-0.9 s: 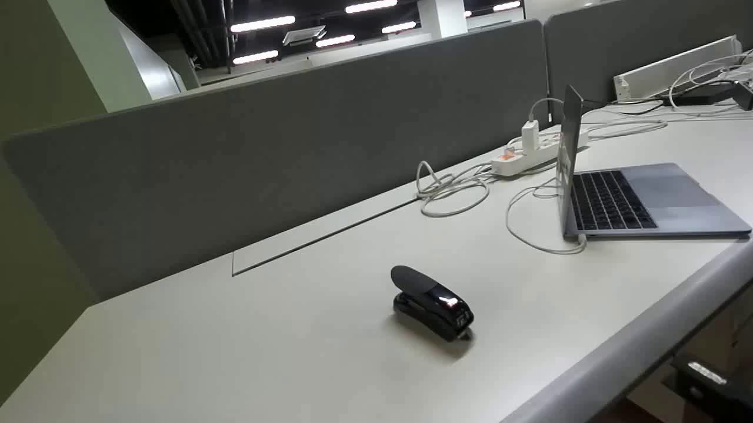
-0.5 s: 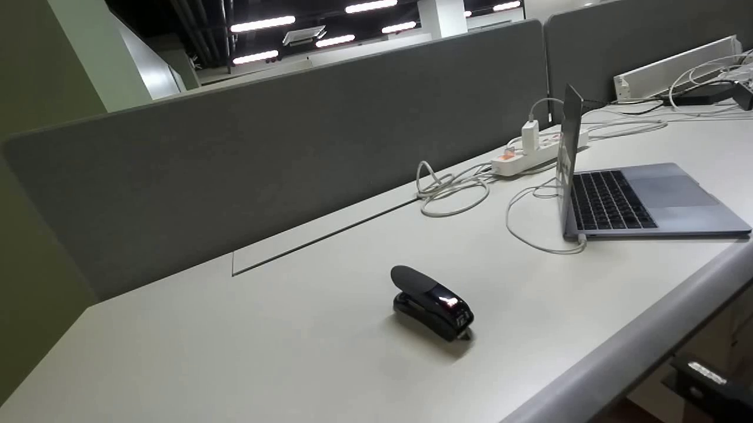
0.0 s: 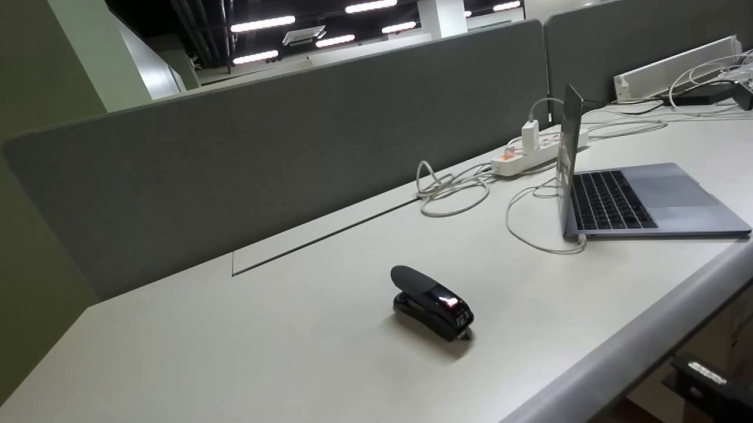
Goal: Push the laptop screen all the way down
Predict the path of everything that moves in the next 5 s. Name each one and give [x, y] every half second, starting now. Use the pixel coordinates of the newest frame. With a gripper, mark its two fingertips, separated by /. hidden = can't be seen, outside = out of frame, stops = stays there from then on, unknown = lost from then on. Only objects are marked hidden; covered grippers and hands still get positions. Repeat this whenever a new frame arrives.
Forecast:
black robot gripper: outside outside outside outside [564, 43]/[583, 34] [565, 70]/[567, 67] [564, 78]/[566, 76] [566, 98]/[568, 96] [567, 106]/[569, 103] [596, 107]/[598, 104] [624, 112]/[625, 110]

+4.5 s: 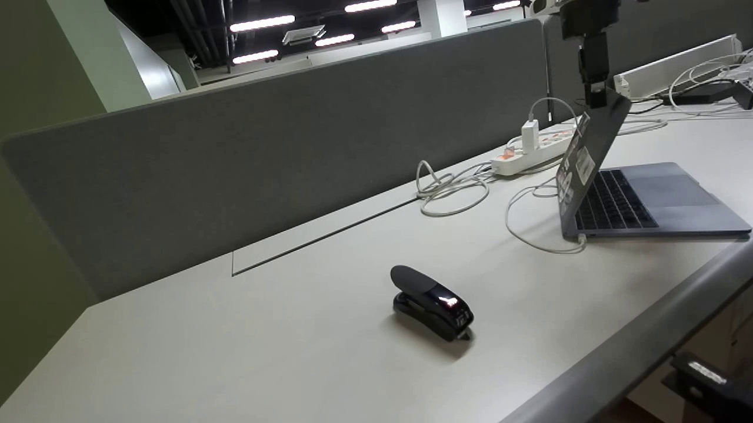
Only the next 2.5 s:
gray laptop with stickers: [638, 189] [641, 188] [643, 186] [646, 185] [648, 192] [650, 200]
black robot gripper: [598, 107]/[600, 105] [626, 113]/[627, 110] [655, 118]/[655, 116] [681, 125]/[679, 123] [673, 155]/[672, 152] [665, 184]/[664, 181]

